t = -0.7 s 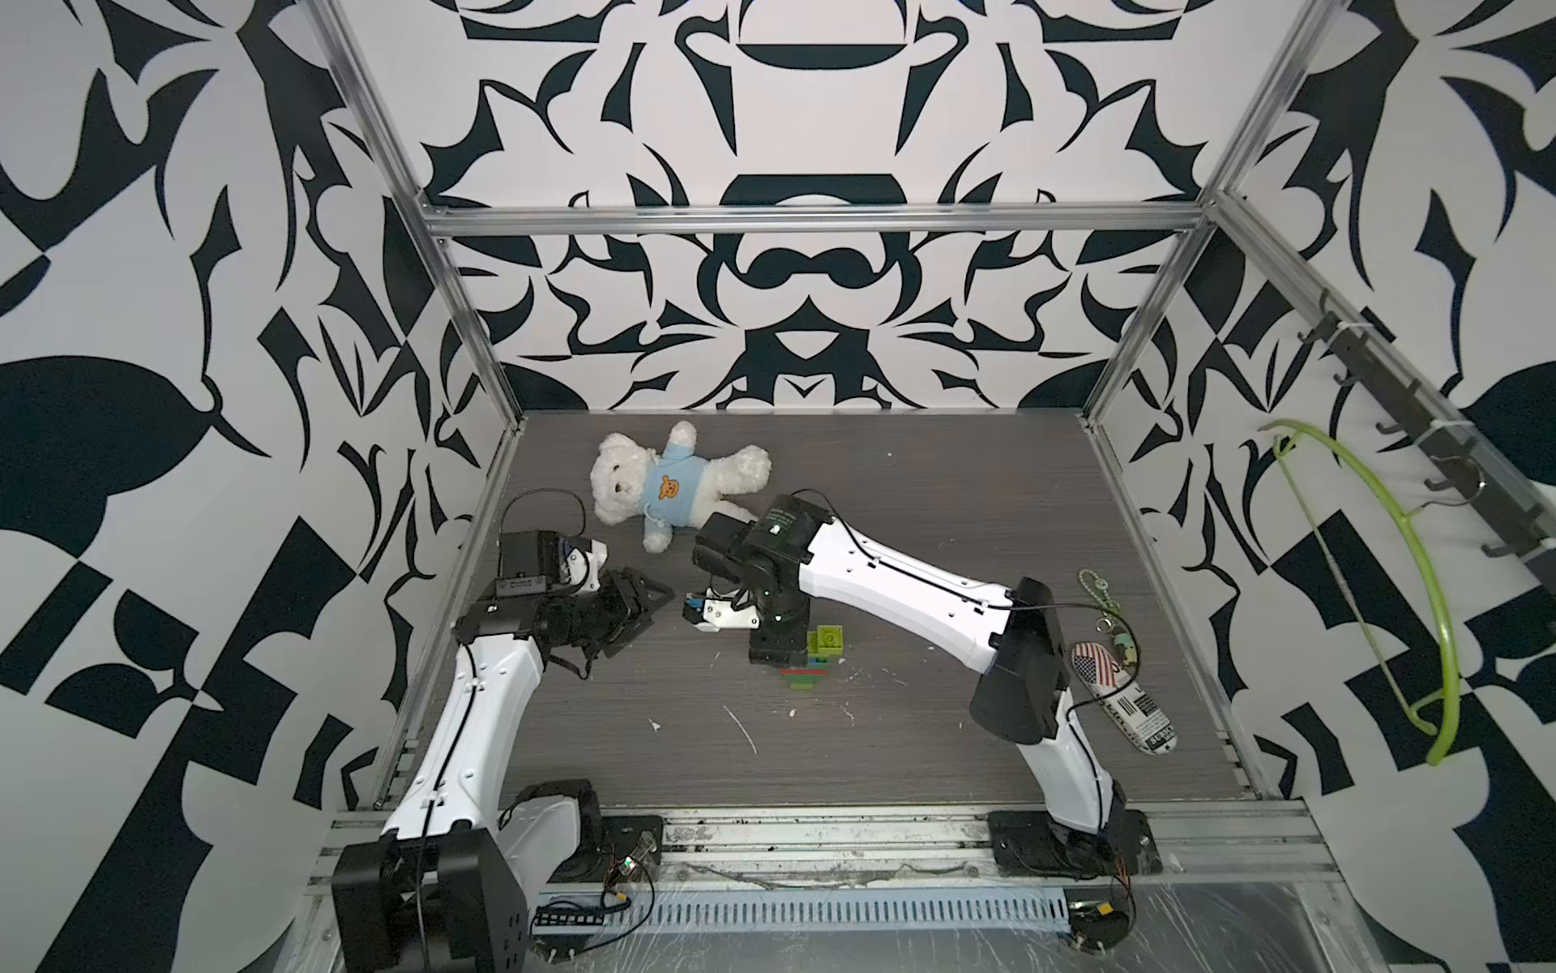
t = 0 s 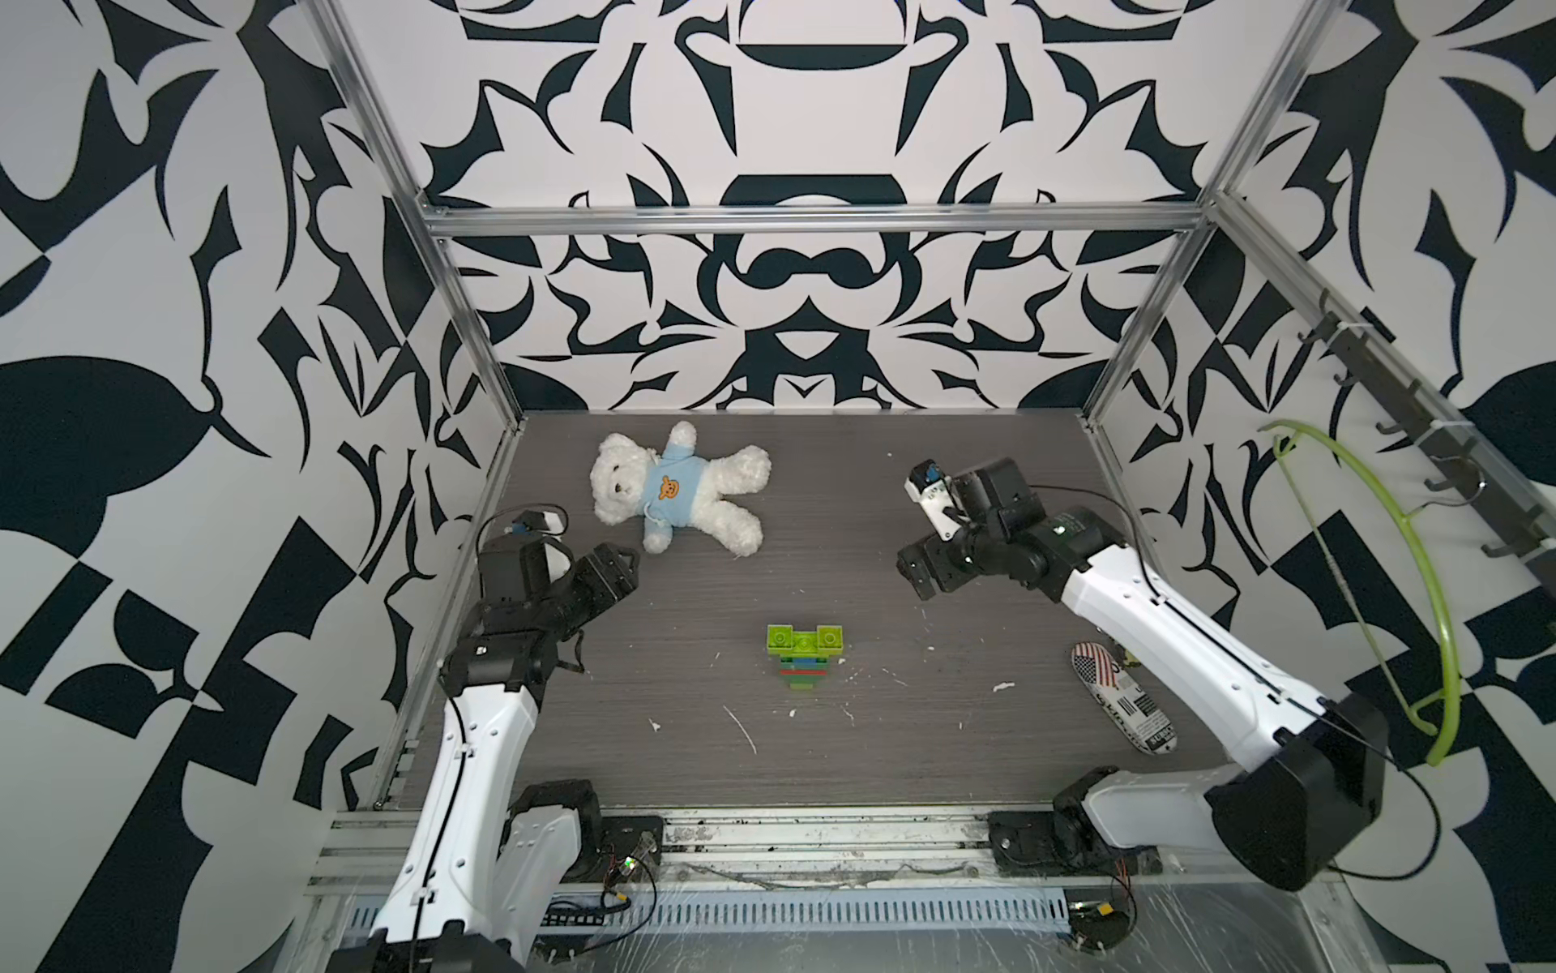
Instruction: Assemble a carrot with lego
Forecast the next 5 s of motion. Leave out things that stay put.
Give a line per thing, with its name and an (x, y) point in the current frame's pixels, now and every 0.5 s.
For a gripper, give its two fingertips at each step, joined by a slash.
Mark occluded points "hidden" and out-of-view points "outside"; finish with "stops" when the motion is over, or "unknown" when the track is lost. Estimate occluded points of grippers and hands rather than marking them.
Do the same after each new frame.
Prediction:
robot's left gripper: (596, 583)/(636, 554) (549, 600)/(609, 576) (573, 568)/(631, 558) (580, 552)/(640, 545) (580, 552)/(640, 545) (580, 552)/(640, 545) (624, 522)/(681, 515) (653, 554)/(704, 537) (653, 563)/(706, 548) stops
robot's right gripper: (901, 563)/(955, 533) (982, 578)/(1046, 570) (990, 567)/(1052, 569) (994, 562)/(1055, 567) (994, 562)/(1055, 567) (994, 562)/(1055, 567) (954, 533)/(1014, 522) (837, 691)/(860, 637) (798, 661)/(809, 621) (793, 621)/(797, 609) (789, 618)/(804, 615)

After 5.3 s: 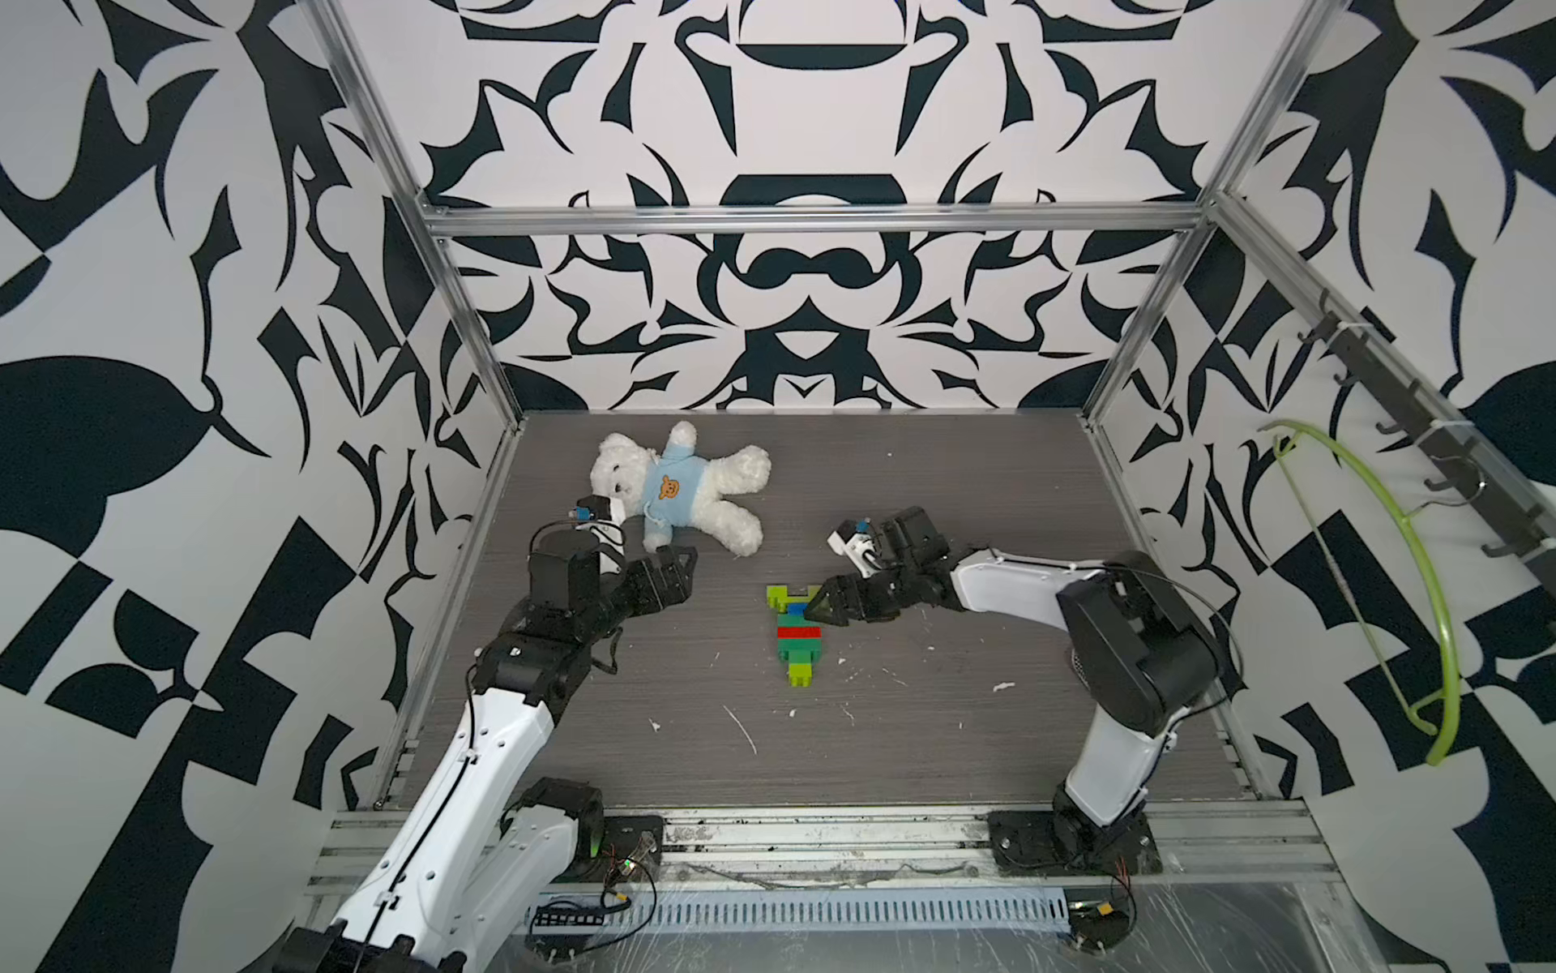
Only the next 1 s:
robot's left gripper: (636, 565)/(693, 551) (569, 578)/(636, 567) (580, 564)/(641, 560)
robot's right gripper: (809, 609)/(839, 607) (951, 525)/(1011, 516) (977, 576)/(1036, 574)

